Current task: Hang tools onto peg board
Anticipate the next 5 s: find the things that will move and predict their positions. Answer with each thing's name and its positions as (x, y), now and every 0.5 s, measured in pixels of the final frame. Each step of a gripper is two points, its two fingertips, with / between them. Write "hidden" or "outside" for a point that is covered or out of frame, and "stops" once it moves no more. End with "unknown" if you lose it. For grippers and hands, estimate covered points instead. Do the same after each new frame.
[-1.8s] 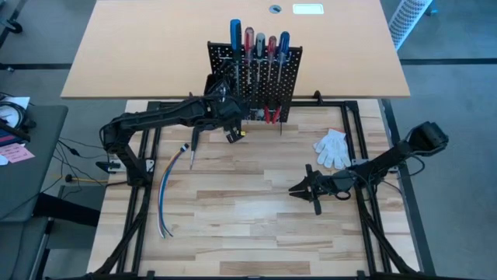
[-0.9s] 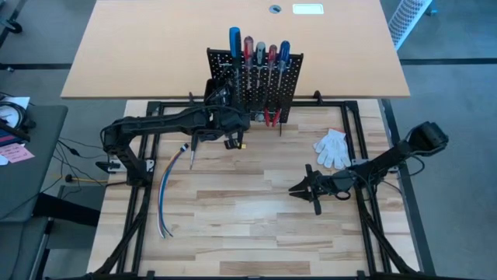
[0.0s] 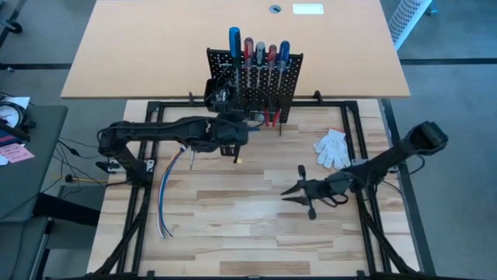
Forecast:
robot's left gripper: (235, 118)/(236, 124) (216, 142)/(217, 147) (202, 167)/(203, 170) (202, 178)/(204, 180) (204, 179)/(205, 182) stops
robot's right gripper: (282, 199)/(281, 194) (261, 169)/(262, 158) (254, 138)/(257, 130) (257, 132)/(258, 129) (254, 127)/(254, 126) (254, 118)/(254, 117) (254, 136)/(254, 132) (255, 134)/(252, 126) (254, 126)/(253, 125) (255, 117)/(255, 116) (256, 124)/(256, 123)

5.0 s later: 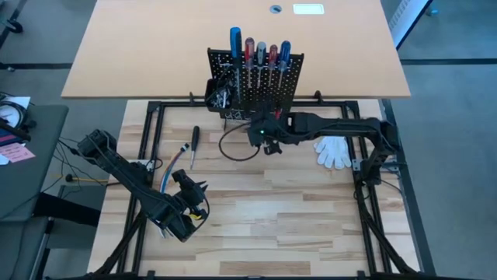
blue T-handle hex key: (253, 131) (253, 167) (248, 181) (244, 185) (244, 186) (245, 184) (238, 182) (231, 180) (235, 163) (245, 138) (247, 118)
robot's left gripper: (206, 181)/(207, 184) (213, 178)/(216, 183) (227, 187)/(229, 197) (227, 187)/(229, 194) (229, 189)/(230, 191) (227, 189)/(227, 189) (219, 186)/(219, 186) (219, 186)/(219, 186) (219, 186)/(219, 186) (214, 175)/(217, 180) (214, 174)/(217, 180)
robot's right gripper: (256, 124)/(256, 123) (256, 165)/(256, 165) (251, 182)/(250, 181) (252, 184)/(251, 183) (250, 185)/(250, 184) (252, 186)/(251, 180) (247, 175)/(247, 165) (236, 185)/(235, 174) (234, 180)/(234, 177) (241, 149)/(241, 148) (244, 115)/(244, 114)

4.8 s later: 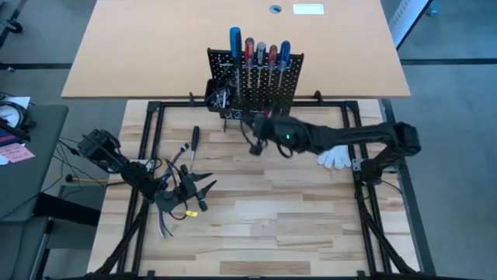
blue T-handle hex key: (252, 122) (243, 112) (243, 107) (243, 108) (241, 111) (240, 112) (238, 115) stops
black-handled screwdriver: (194, 144) (194, 144) (194, 144) (194, 144) (194, 144) (194, 144) (194, 144) (194, 144) (194, 144) (197, 145) (208, 151)
robot's left gripper: (214, 174)/(217, 180) (214, 174)/(217, 181) (214, 175)/(218, 181) (214, 175)/(218, 181) (214, 175)/(218, 181) (214, 175)/(218, 182) (214, 176)/(218, 182) (208, 160)/(212, 165) (193, 139)/(201, 143) (196, 136)/(204, 140) (214, 139)/(217, 142)
robot's right gripper: (244, 122)/(245, 121) (244, 112)/(244, 111) (246, 105)/(247, 105) (244, 107)/(245, 106) (244, 111)/(245, 110) (243, 112)/(244, 110) (246, 116)/(251, 106) (258, 166)/(259, 157) (264, 183)/(265, 174) stops

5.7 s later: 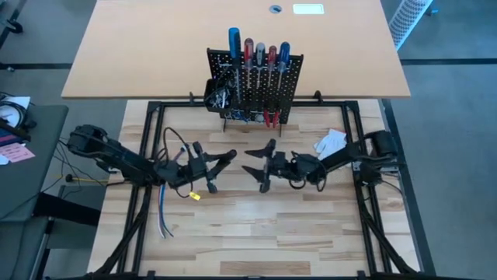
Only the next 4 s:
black-handled screwdriver: (225, 159) (225, 157) (226, 152) (232, 133) (235, 119) (233, 114) (231, 110) stops
robot's left gripper: (228, 156)/(230, 161) (228, 155)/(230, 161) (220, 148)/(228, 160) (208, 144)/(218, 155) stops
robot's right gripper: (243, 165)/(246, 151) (226, 161)/(228, 150) (229, 146)/(232, 139) (232, 127)/(236, 121) (234, 118)/(239, 112) (234, 115)/(238, 109) (228, 110)/(232, 104) stops

